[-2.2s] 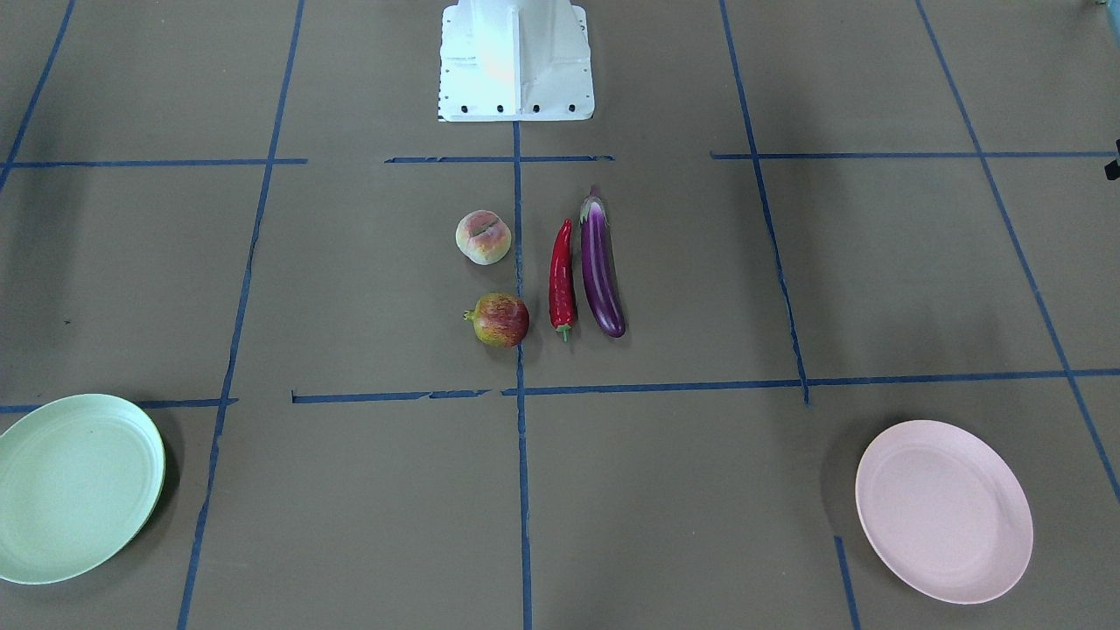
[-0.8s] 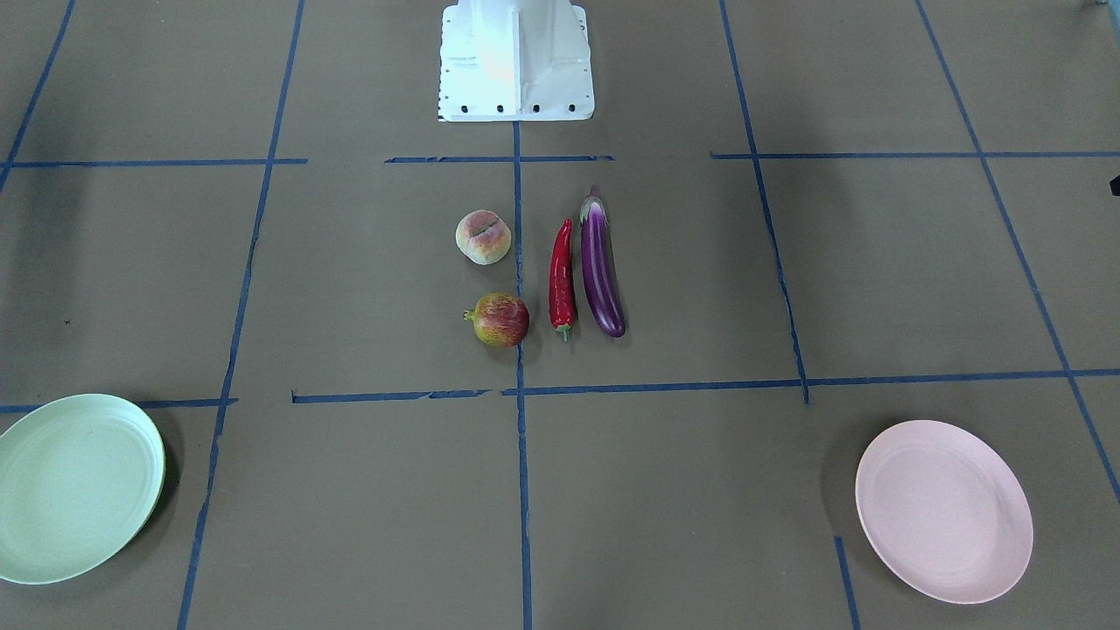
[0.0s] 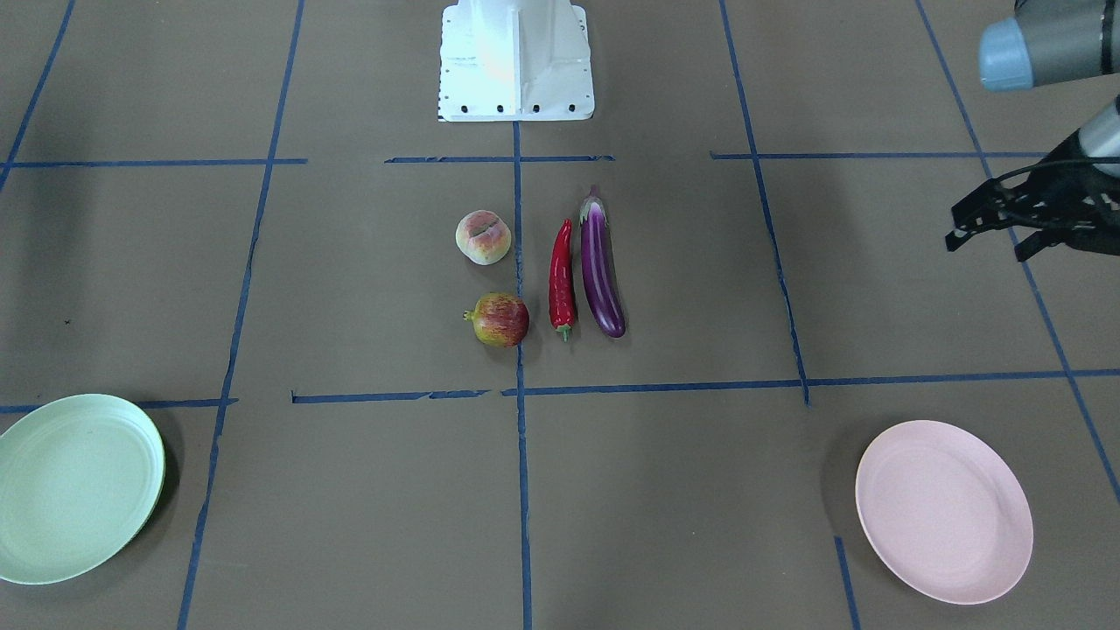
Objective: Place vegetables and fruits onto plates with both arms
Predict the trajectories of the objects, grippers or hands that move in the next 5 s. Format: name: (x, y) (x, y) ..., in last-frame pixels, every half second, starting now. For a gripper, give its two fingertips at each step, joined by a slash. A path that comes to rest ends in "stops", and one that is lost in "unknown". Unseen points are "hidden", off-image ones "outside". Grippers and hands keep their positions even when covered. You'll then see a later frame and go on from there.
purple eggplant: (600, 266) (600, 266) (600, 266) (600, 266) (603, 265) (627, 275) (692, 311) (756, 347) (840, 404) (928, 466) (939, 495)
robot's left gripper: (992, 259)/(928, 251) (782, 261)/(722, 261) (669, 247)/(611, 251) (659, 247)/(602, 254) (638, 265)/(584, 273) (629, 273)/(592, 279) (627, 278)/(604, 282) (746, 347)/(723, 351) (912, 446)/(888, 452) (955, 491)/(931, 497) (1022, 488)/(961, 496)
robot's right gripper: outside outside outside outside outside outside outside outside outside (20, 300)/outside (166, 303)/(91, 320)

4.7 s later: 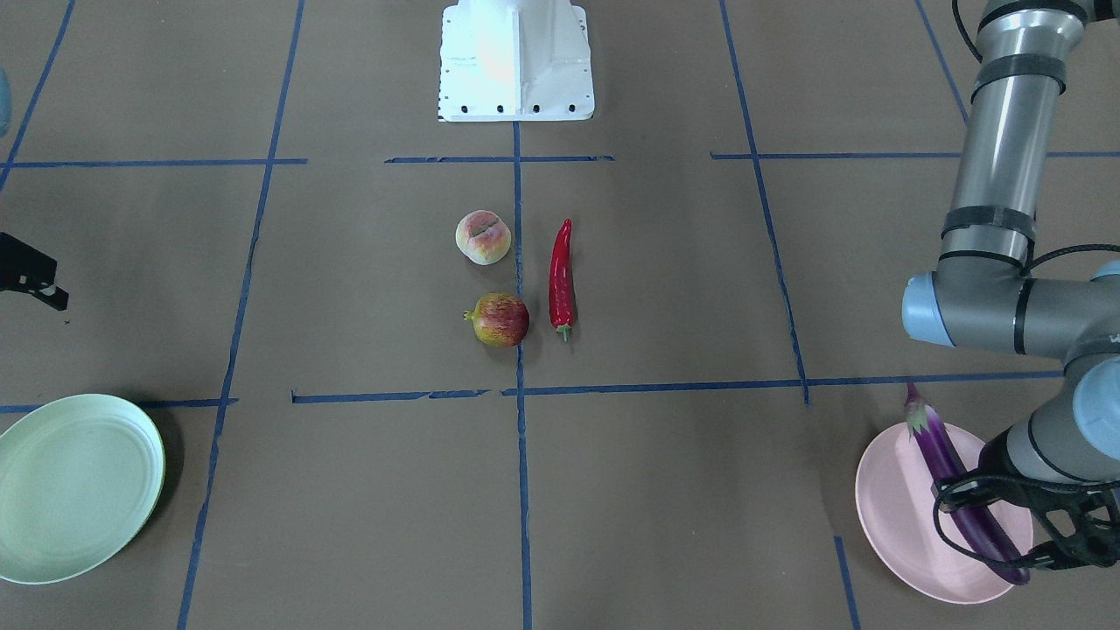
purple eggplant: (963, 490) (925, 498) stops
pale pink peach: (483, 236) (483, 236) (483, 236) (483, 236) (481, 236) (479, 236) (478, 236) (391, 295) (256, 386) (121, 478) (71, 491)
robot's left gripper: (978, 497)/(947, 502) (1035, 475)/(966, 482) (1017, 440)/(951, 447) (970, 427)/(907, 436) (952, 422)/(890, 431) (950, 420)/(888, 429) (949, 417)/(888, 427) (947, 416)/(887, 426) (940, 414)/(879, 424) (925, 410)/(865, 419) (911, 406)/(851, 414)
robot's right gripper: (69, 303)/outside (232, 291)/(159, 307) (397, 237)/(331, 245) (478, 208)/(416, 211) (506, 223)/(447, 226) (507, 240)/(449, 242) (503, 243)/(450, 244) (458, 243)/(402, 243) (308, 340)/(239, 349) (159, 469)/(85, 489) (102, 487)/(32, 508)

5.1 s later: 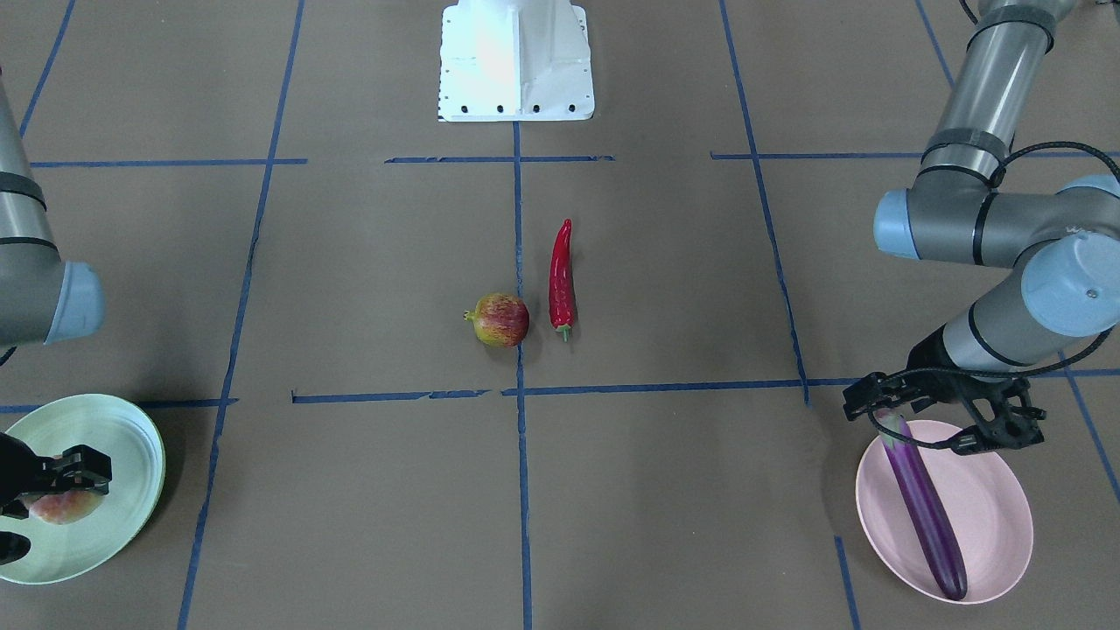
red chili pepper: (562, 278) (562, 278) (562, 278) (562, 278) (562, 278) (562, 278) (566, 284) (574, 296) (667, 354) (833, 452) (928, 511)
robot's left gripper: (909, 406)/(849, 413) (898, 404)/(839, 414) (821, 385)/(764, 399) (704, 323)/(648, 340) (617, 255)/(561, 266) (581, 253)/(528, 262) (574, 261)/(529, 268) (565, 272)/(548, 275) (630, 320)/(614, 326) (809, 420)/(792, 427) (924, 483)/(905, 491)
robot's right gripper: (100, 486)/(30, 507) (110, 484)/(27, 512) (73, 481)/outside (60, 431)/outside (78, 403)/outside (80, 400)/outside (80, 400)/outside (81, 400)/outside (122, 390)/(40, 415) (246, 357)/(170, 377) (357, 327)/(286, 342)

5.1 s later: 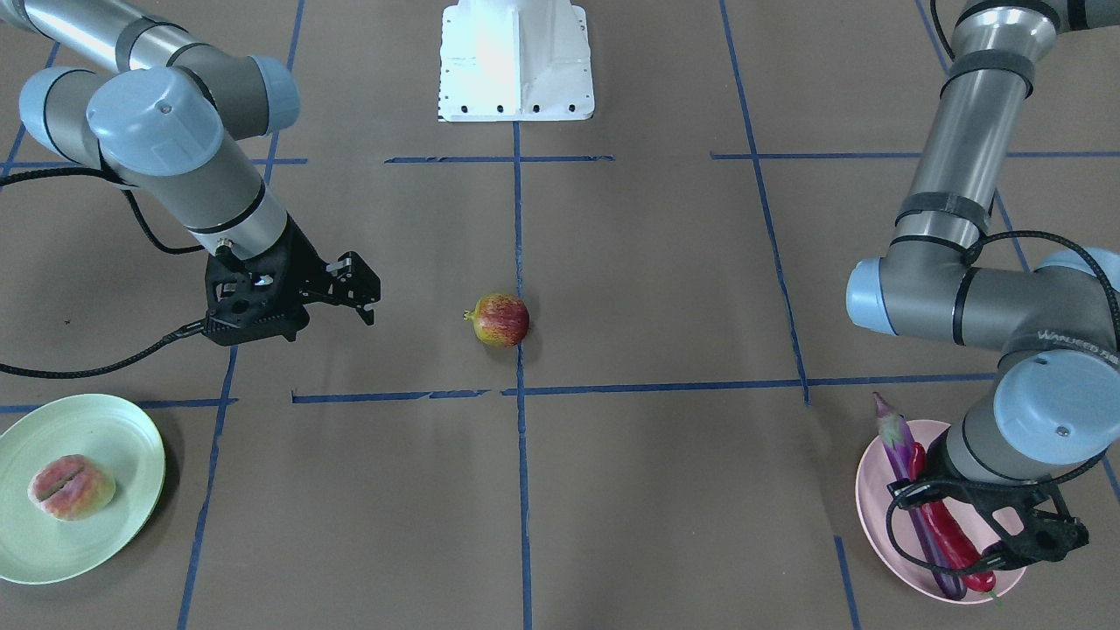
pale pink peach: (72, 486) (72, 486) (72, 486) (72, 486) (72, 486) (72, 486) (72, 486) (72, 486) (62, 486) (45, 485) (33, 484)
red chili pepper: (947, 523) (925, 525) (904, 526) stops
red-yellow pomegranate: (499, 319) (499, 319) (499, 319) (501, 319) (504, 320) (490, 330) (438, 360) (275, 439) (145, 484) (104, 478) (111, 468)
robot's left gripper: (933, 489)/(912, 497) (938, 487)/(881, 504) (927, 459)/(862, 473) (924, 445)/(858, 457) (920, 444)/(855, 455) (919, 443)/(853, 454) (916, 442)/(851, 454) (913, 442)/(848, 453) stops
robot's right gripper: (368, 319)/(297, 334) (396, 293)/(326, 308) (484, 285)/(414, 293) (547, 307)/(481, 310) (539, 314)/(476, 316) (533, 314)/(479, 317) (501, 332)/(446, 338) (297, 427)/(226, 450) (153, 471)/(87, 503) (126, 456)/(63, 486) (120, 447)/(53, 479)

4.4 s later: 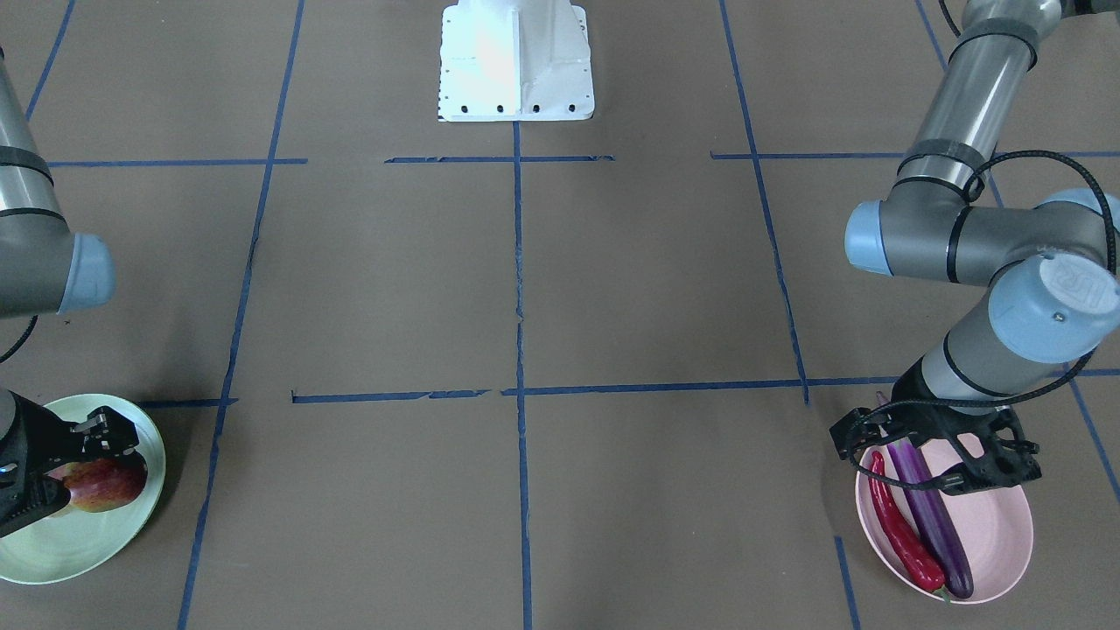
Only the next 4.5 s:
pale pink peach: (47, 485) (35, 484) (23, 483) stops
red-yellow pomegranate: (103, 479) (110, 470) stops
robot's left gripper: (910, 441)/(844, 452) (908, 441)/(842, 452) (906, 434)/(840, 443) (998, 398)/(932, 394) outside/(1084, 329) outside outside stops
robot's right gripper: (131, 459)/(67, 489) (117, 448)/(55, 478) (116, 446)/(37, 482) (35, 419)/outside outside outside outside outside outside outside

